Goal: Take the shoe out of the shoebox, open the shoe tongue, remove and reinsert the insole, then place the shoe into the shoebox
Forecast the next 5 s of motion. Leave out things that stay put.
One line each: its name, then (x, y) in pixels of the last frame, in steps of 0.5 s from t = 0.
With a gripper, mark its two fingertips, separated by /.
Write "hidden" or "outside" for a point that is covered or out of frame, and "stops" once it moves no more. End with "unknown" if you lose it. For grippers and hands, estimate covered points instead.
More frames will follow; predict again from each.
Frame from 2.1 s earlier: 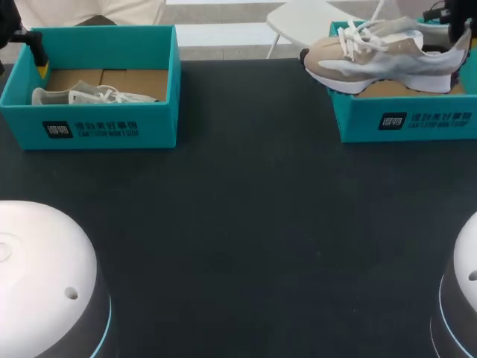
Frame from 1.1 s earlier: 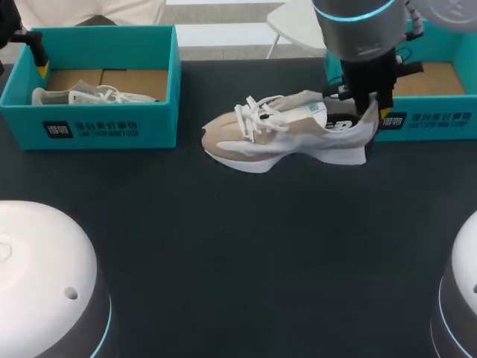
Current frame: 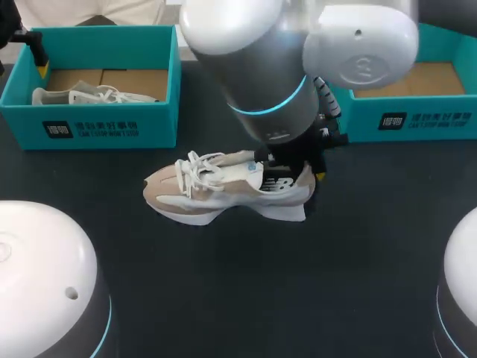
beige and white sneaker: (230, 188) (233, 210) (232, 221) (224, 230) stops
black insole with white logo: (241, 186) (243, 207) (241, 219) (235, 227) stops
robot's right gripper: (312, 181)/(317, 180) (305, 202)/(310, 201) (301, 214)/(305, 213) (288, 223)/(298, 220) (266, 214)/(305, 206) (257, 199)/(301, 181) (261, 202)/(297, 172) (274, 197)/(292, 158) (292, 196)/(294, 160) (313, 189)/(307, 154) (324, 194)/(317, 157)

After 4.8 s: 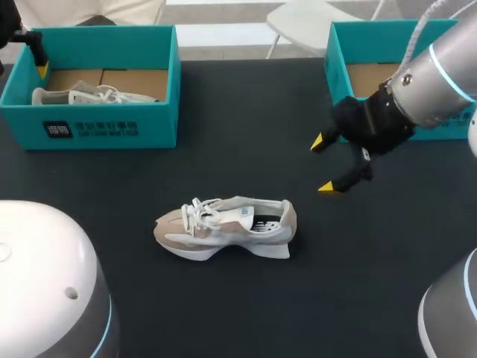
robot's right gripper: (322, 193)/(315, 157) (326, 195)/(320, 157) (332, 225)/(328, 189) (312, 248)/(310, 212) (290, 248)/(290, 212) (274, 253)/(274, 219) (266, 250)/(266, 222) stops

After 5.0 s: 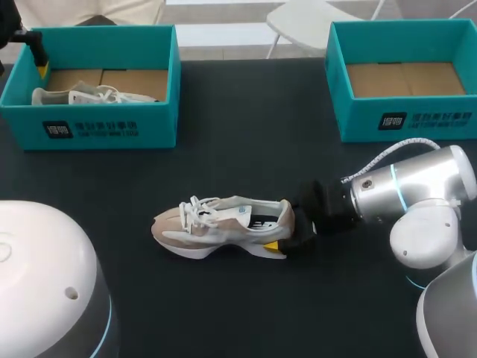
robot's left gripper: (42, 78)/(4, 77) (42, 78)/(4, 77) (42, 78)/(4, 77) (42, 78)/(4, 77) (42, 78)/(4, 77) (48, 78)/(9, 78) (93, 92)/(51, 94) (108, 106)/(64, 116) (117, 109)/(78, 130) (116, 115)/(94, 148) (125, 125)/(125, 160)

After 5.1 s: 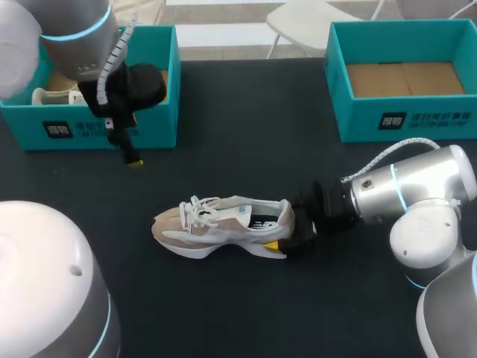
robot's left gripper: (132, 131)/(137, 166) (132, 142)/(159, 169) (154, 169)/(191, 188) (192, 190)/(233, 200) (210, 201)/(251, 209) (223, 206)/(263, 212) (222, 216)/(262, 221) (203, 213)/(242, 217) (208, 212)/(232, 215) (212, 212)/(214, 212) (167, 218)/(169, 218)

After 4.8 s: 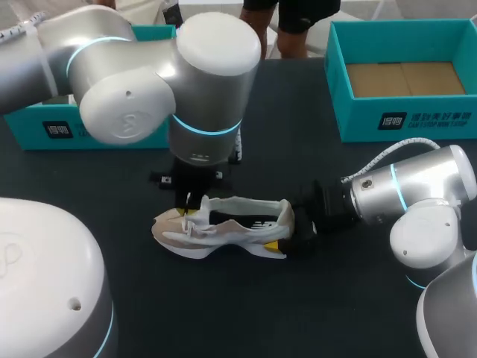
robot's left gripper: (188, 214)/(189, 214) (157, 223)/(158, 223) (154, 226)/(168, 228) (150, 184)/(185, 204) (184, 160)/(204, 193) (216, 162)/(216, 176) (227, 187)/(227, 187) (239, 215)/(239, 216) (250, 222)/(250, 223) (245, 235)/(245, 235) (246, 232)/(242, 240)

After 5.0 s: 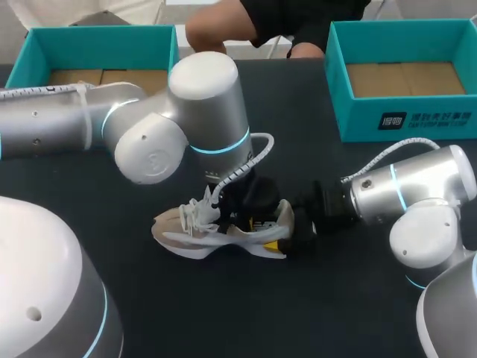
black insole with white logo: (233, 225) (233, 225) (230, 222) (227, 216) (232, 212) (249, 209) (253, 209) (248, 208) stops
robot's left gripper: (246, 232)/(242, 240) (244, 239)/(244, 240) (237, 232)/(236, 233) (226, 221)/(226, 221) (231, 214)/(231, 214) (256, 206)/(255, 206) (268, 211)/(267, 211) (251, 209)/(251, 210) (247, 208)/(245, 210) (255, 199)/(245, 226) (257, 204)/(254, 225)

